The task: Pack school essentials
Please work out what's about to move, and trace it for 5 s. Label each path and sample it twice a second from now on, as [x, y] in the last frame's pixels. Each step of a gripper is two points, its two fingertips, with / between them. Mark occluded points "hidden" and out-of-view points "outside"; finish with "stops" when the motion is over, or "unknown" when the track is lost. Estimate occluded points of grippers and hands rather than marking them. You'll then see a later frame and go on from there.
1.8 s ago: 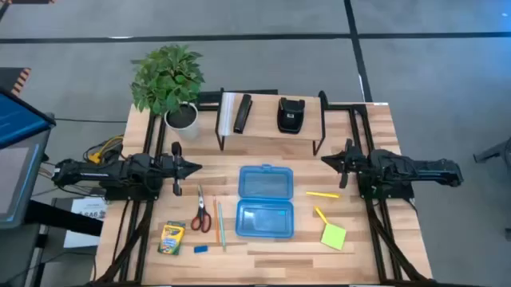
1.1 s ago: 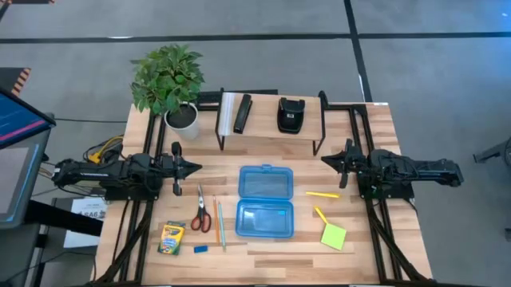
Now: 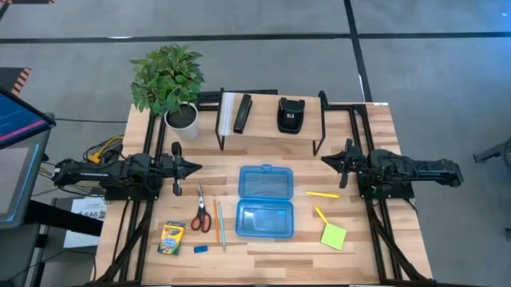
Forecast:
robot's left gripper: [202, 167]/[202, 167] [202, 167]/[202, 167] [202, 167]/[202, 167] [202, 166]/[202, 166] [201, 177]/[201, 177] [196, 176]/[196, 176] [198, 196]/[198, 196] [195, 208]/[197, 213] [195, 204]/[204, 211] [197, 201]/[206, 207] [197, 198]/[204, 203]

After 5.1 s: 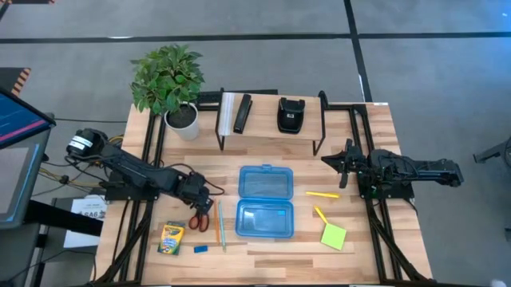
red and black scissors: [200, 212] [192, 204] [192, 198] [199, 202] [212, 201] [230, 206] [248, 215] [248, 215] [245, 213] [245, 211] [250, 224]
robot's left gripper: [197, 196]/[204, 200] [201, 190]/[202, 190] [205, 184]/[205, 184] [210, 187]/[210, 187] [216, 190]/[216, 190] [229, 191]/[229, 191] [253, 208]/[253, 208] [258, 208]/[258, 208] [248, 209]/[248, 209] [249, 209]/[249, 209] [252, 213]/[252, 214]

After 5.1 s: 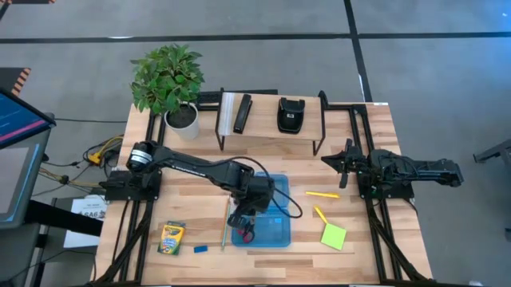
robot's left gripper: [253, 213]/[253, 214] [255, 204]/[250, 215] [233, 211]/[229, 222] [217, 206]/[214, 217] [202, 198]/[198, 208] [207, 198]/[204, 209] [227, 185]/[225, 193] [194, 158]/[193, 165] [198, 170]/[197, 175] [199, 175]/[198, 181] [200, 176]/[198, 181]
robot's right gripper: [321, 160]/[321, 158] [321, 160]/[321, 158] [321, 160]/[321, 158] [321, 160]/[321, 158] [321, 160]/[321, 158] [321, 160]/[321, 158] [321, 160]/[321, 158] [321, 160]/[321, 158] [325, 149]/[326, 147] [320, 156]/[320, 154] [289, 181]/[289, 179]

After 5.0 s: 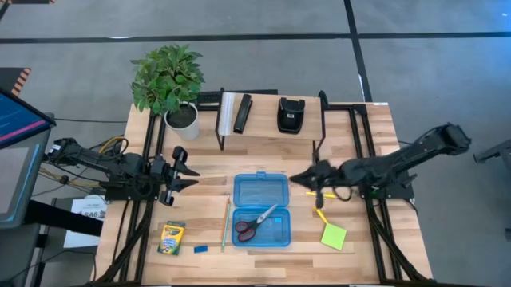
robot's right gripper: [289, 181]/[289, 179] [269, 213]/[268, 204] [267, 209]/[267, 200] [272, 208]/[272, 199] [274, 216]/[273, 207] [277, 206]/[278, 198] [279, 205]/[279, 196] [284, 220]/[283, 211] [281, 219]/[281, 210] [276, 237]/[275, 229] [285, 218]/[285, 213]

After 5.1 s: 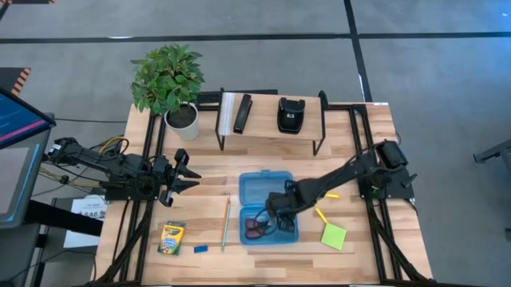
yellow pen: [323, 195] [323, 195] [323, 195] [323, 194] [323, 190] [317, 189] [288, 199] [274, 205] [271, 209] stops
robot's right gripper: [283, 214]/[284, 209] [286, 207]/[287, 202] [320, 200]/[323, 195] [326, 197]/[330, 188] [326, 197]/[329, 190] [323, 194]/[324, 193] [293, 200]/[293, 198] [279, 210]/[279, 208] [280, 212]/[279, 205] [299, 211]/[302, 201] [319, 218]/[326, 210]

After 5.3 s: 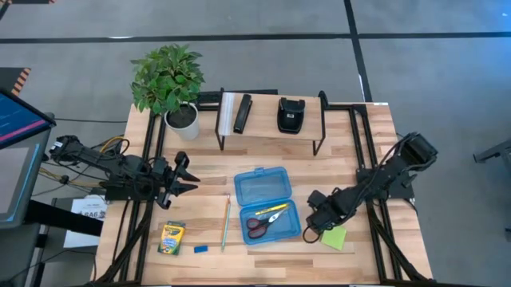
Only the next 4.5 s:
yellow pen: [323, 218] [316, 210] [310, 203] [282, 203] [273, 212] stops
robot's right gripper: [319, 219]/[326, 210] [320, 213]/[323, 209] [311, 199]/[312, 197] [276, 205]/[276, 203] [271, 214]/[270, 212] [273, 216]/[271, 206] [304, 231]/[306, 218] [321, 240]/[324, 229] [327, 254]/[331, 242] [334, 252]/[338, 241]

